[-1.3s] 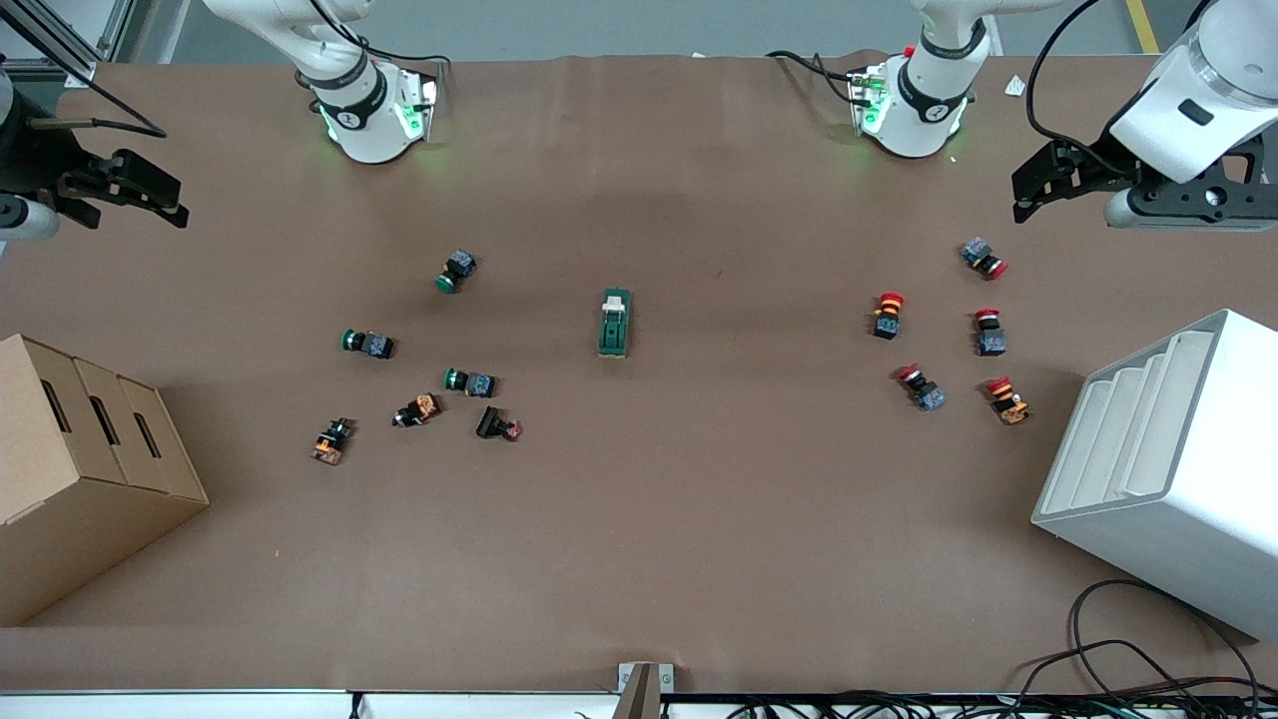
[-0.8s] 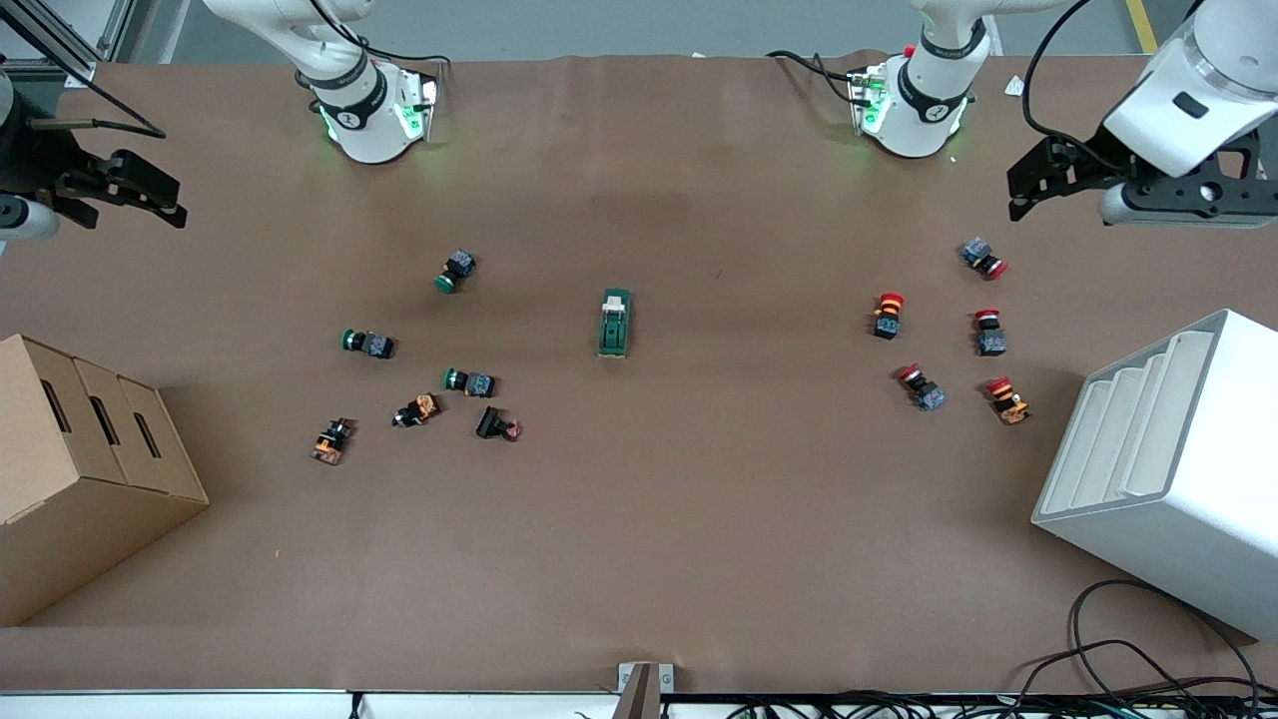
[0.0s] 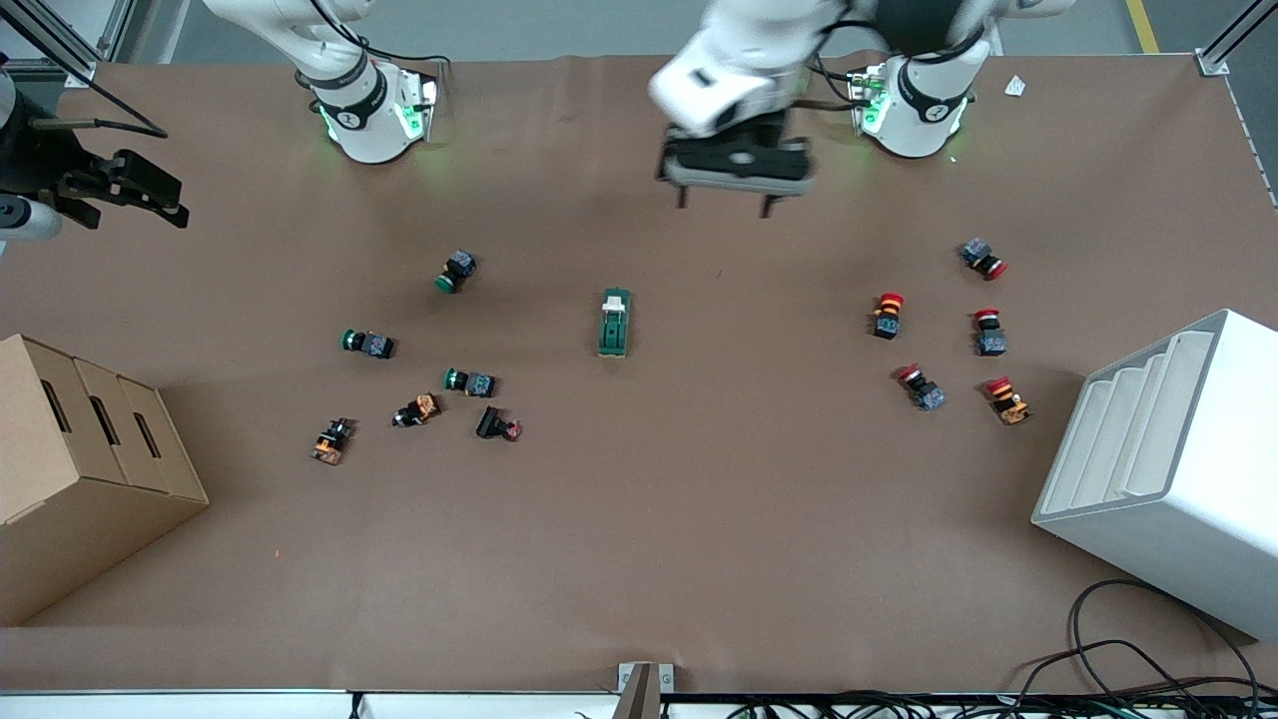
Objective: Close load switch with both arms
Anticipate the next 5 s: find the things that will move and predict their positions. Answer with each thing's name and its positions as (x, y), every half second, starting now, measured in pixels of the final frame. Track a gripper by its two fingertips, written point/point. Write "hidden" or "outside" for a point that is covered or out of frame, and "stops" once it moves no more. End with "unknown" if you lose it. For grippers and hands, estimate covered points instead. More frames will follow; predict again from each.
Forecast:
robot's left gripper: (688, 201)/(766, 210) (590, 241)/(650, 229) (596, 294)/(648, 282) (588, 300)/(639, 295) stops
robot's right gripper: (103, 222)/(185, 221) (106, 223)/(187, 221) (109, 232)/(189, 231) (181, 315)/(249, 315) (283, 317)/(345, 332) (453, 312)/(504, 337) (569, 315)/(611, 339) (598, 294)/(639, 319) (604, 291)/(643, 316) (615, 297)/(651, 323) (613, 304)/(650, 335)

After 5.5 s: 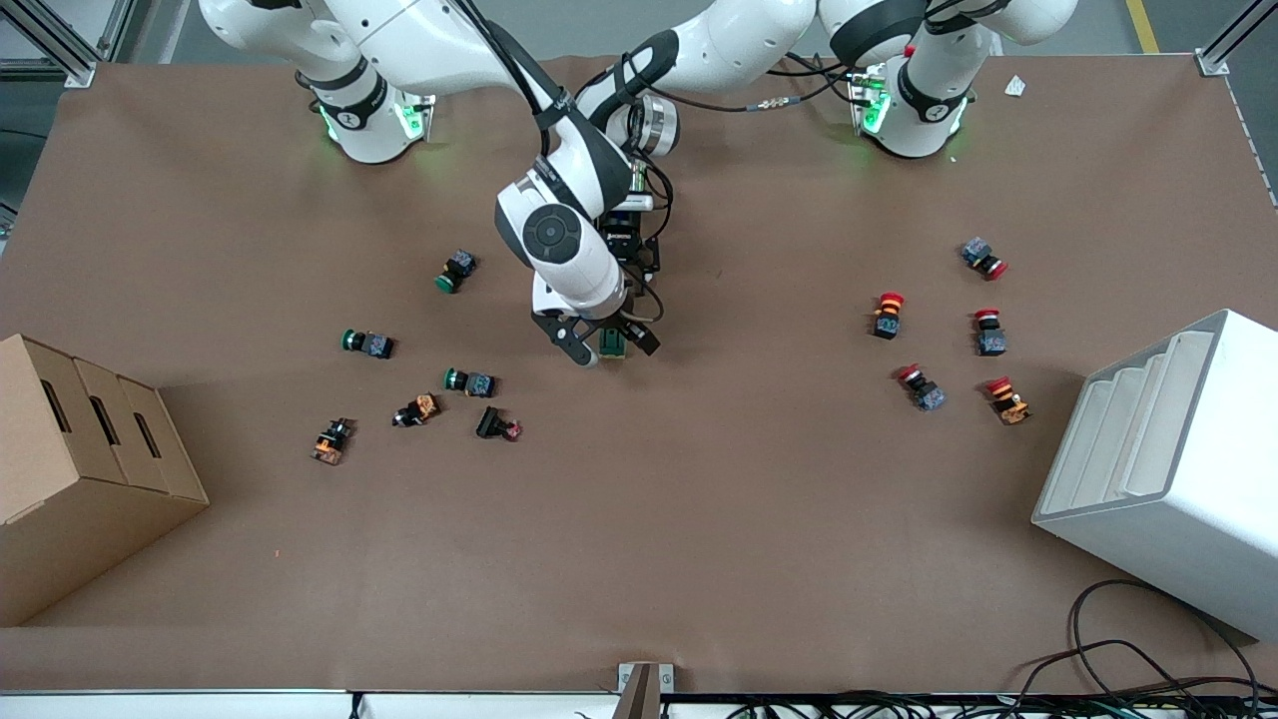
robot's left gripper: (593, 297)/(642, 298) (593, 297)/(642, 298) (593, 297)/(641, 298) (593, 297)/(641, 298) (590, 298)/(638, 299) (589, 301)/(638, 302) (588, 305)/(637, 305) (572, 318)/(625, 321) (552, 311)/(607, 311) (552, 287)/(611, 282) (599, 263)/(668, 259)
robot's right gripper: (613, 313)/(648, 345) (616, 334)/(651, 367) (614, 342)/(649, 375) (611, 345)/(647, 377) (611, 349)/(647, 380) (598, 370)/(634, 400) (503, 395)/(549, 421) (279, 393)/(340, 404) (166, 342)/(236, 345) (157, 339)/(229, 341) (155, 340)/(228, 340)

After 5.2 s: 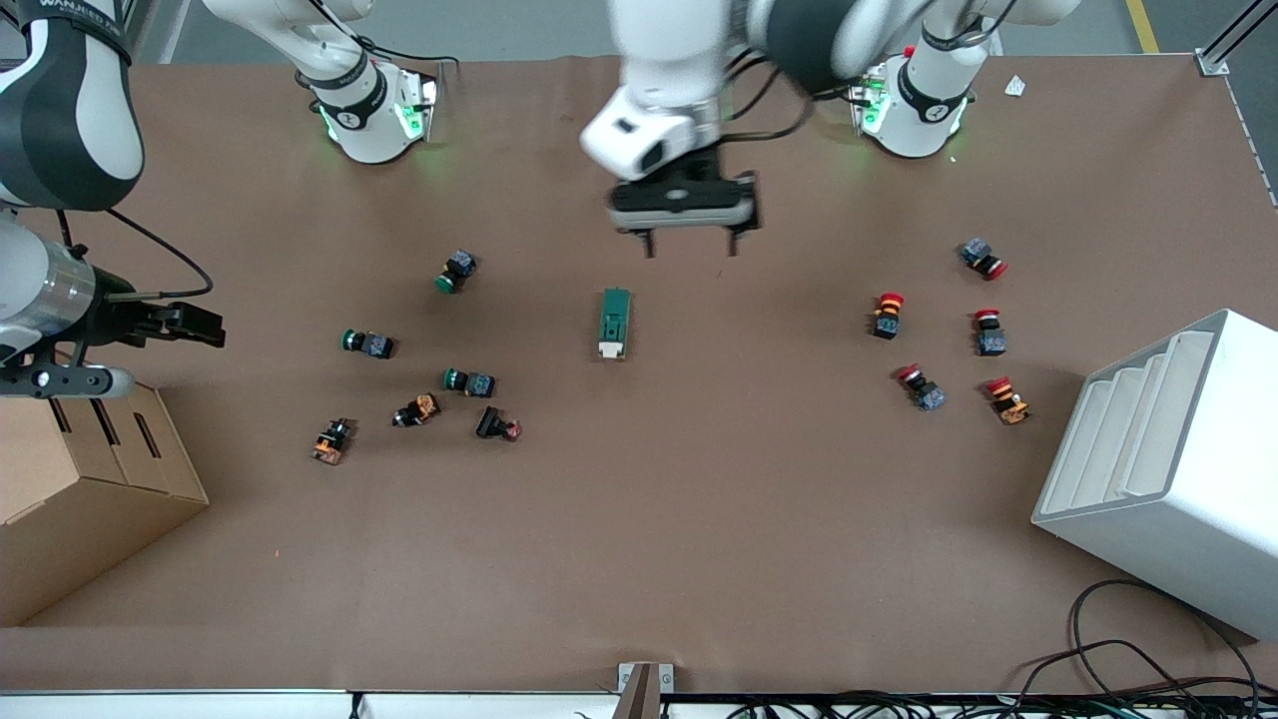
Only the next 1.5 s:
robot's left gripper: (654, 253)/(730, 250) (857, 247)/(944, 240) (993, 236)/(1084, 239) (1021, 220)/(1109, 225)
robot's right gripper: (147, 340)/(220, 340) (145, 340)/(218, 340) (141, 327)/(215, 327) (110, 309)/(189, 308)

